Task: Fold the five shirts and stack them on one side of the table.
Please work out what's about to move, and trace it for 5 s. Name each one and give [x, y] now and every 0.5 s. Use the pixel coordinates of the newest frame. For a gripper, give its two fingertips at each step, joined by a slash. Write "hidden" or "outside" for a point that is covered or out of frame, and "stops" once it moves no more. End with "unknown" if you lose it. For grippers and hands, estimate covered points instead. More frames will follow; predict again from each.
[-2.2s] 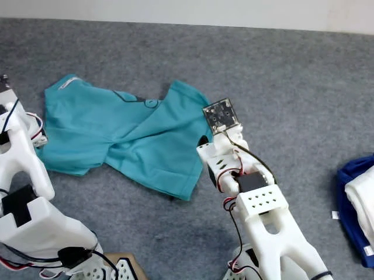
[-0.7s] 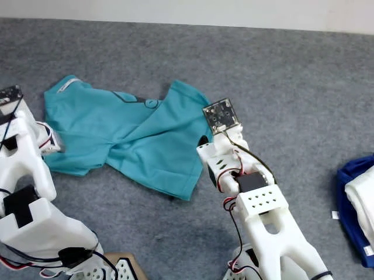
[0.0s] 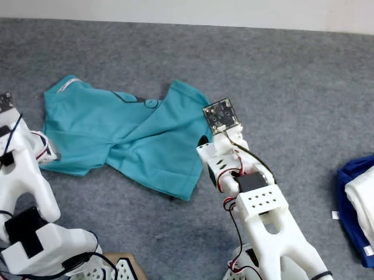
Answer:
left gripper: [60, 159]/[36, 159] [67, 161]/[43, 160] [66, 159]/[50, 159] [56, 159]/[51, 159] [48, 157]/[43, 157] [39, 155]/[34, 156] [36, 154]/[25, 156] [47, 145]/[24, 155] [56, 131]/[28, 146] [81, 124]/[54, 139] [95, 123]/[68, 138]
right gripper: [204, 136]/[217, 135] [204, 136]/[217, 135] [204, 136]/[217, 135] [204, 137]/[218, 136] [204, 138]/[218, 136] [205, 139]/[218, 137] [205, 139]/[218, 137] [205, 139]/[218, 137] [202, 128]/[218, 124] [186, 108]/[202, 101] [166, 102]/[181, 93]

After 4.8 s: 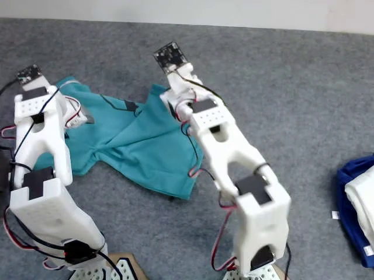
right gripper: [168, 101]/[184, 93] [161, 102]/[176, 93] [154, 102]/[169, 93] [157, 103]/[167, 97] [161, 105]/[166, 101] [162, 101]/[166, 98] [169, 95]/[173, 92] [178, 114]/[182, 111] [183, 131]/[188, 129] [187, 154]/[191, 151] [191, 170]/[197, 167]

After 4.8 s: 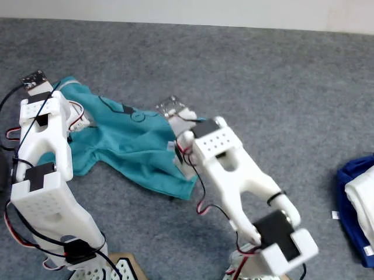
left gripper: [96, 126]/[71, 141] [96, 126]/[71, 141] [96, 126]/[71, 141] [96, 126]/[71, 141] [96, 126]/[71, 141] [96, 126]/[71, 141] [96, 126]/[71, 141] [96, 126]/[71, 141] [96, 126]/[71, 141] [96, 127]/[70, 142] [87, 136]/[58, 147]
right gripper: [191, 173]/[196, 170] [192, 166]/[199, 162] [182, 158]/[195, 152] [178, 158]/[190, 152] [184, 166]/[190, 161] [186, 169]/[191, 166] [181, 171]/[186, 167] [185, 169]/[191, 164] [195, 163]/[205, 157] [183, 158]/[200, 152] [193, 158]/[207, 153]

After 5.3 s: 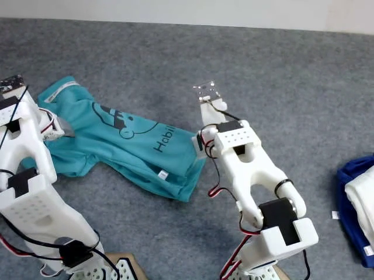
teal printed T-shirt: [117, 143] [117, 143] [118, 143] [118, 143] [118, 143] [118, 143] [118, 143] [118, 143] [120, 142] [122, 141] [123, 139]
left gripper: [75, 136]/[46, 148] [82, 139]/[51, 150] [87, 151]/[58, 160] [86, 156]/[56, 164] [66, 158]/[37, 167] [43, 162]/[17, 170] [45, 165]/[21, 171] [47, 158]/[29, 164] [49, 153]/[41, 155] [55, 139]/[49, 140] [57, 121]/[51, 122]
right gripper: [203, 155]/[213, 150] [193, 142]/[210, 137] [201, 148]/[211, 145] [208, 148]/[216, 144] [184, 162]/[197, 155] [148, 185]/[165, 173] [146, 191]/[162, 180] stops

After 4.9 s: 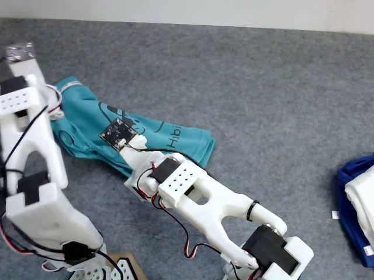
left gripper: [56, 123]/[51, 124] [60, 114]/[54, 115] [65, 108]/[60, 109] [65, 102]/[60, 103] [67, 107]/[61, 108] [75, 98]/[65, 102] [102, 86]/[73, 102] [93, 110]/[62, 122] [91, 126]/[60, 137] [88, 143]/[59, 152] [85, 152]/[62, 159]

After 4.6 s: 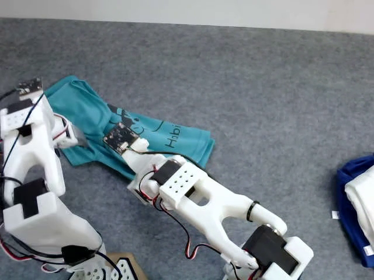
left gripper: [88, 146]/[58, 155] [84, 153]/[62, 160] [79, 159]/[65, 163] [70, 155]/[63, 157] [74, 133]/[69, 134] [81, 123]/[75, 124] [82, 127]/[77, 127] stops
right gripper: [150, 195]/[165, 183] [150, 195]/[165, 183] [150, 195]/[165, 183] [150, 194]/[165, 183] [150, 194]/[165, 183] [150, 195]/[165, 183] [154, 197]/[168, 185] [160, 199]/[174, 187] [165, 202]/[180, 189] [166, 208]/[180, 194] [170, 201]/[179, 194]

